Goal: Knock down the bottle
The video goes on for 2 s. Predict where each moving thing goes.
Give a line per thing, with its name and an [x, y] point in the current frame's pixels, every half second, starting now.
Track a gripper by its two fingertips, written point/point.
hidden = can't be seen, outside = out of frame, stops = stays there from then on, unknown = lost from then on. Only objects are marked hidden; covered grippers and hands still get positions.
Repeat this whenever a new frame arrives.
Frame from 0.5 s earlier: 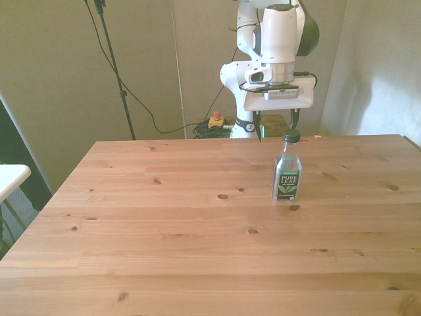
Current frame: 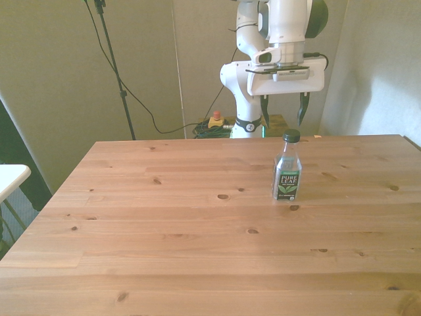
clear Pure Leaf bottle with dark cap: [287, 169] [287, 169] [288, 170] [290, 190] [292, 217]
robot gripper: [268, 128]/[299, 126] [276, 130]/[296, 130] [284, 136]/[292, 135] [291, 154]/[293, 154] [293, 177]/[295, 177]

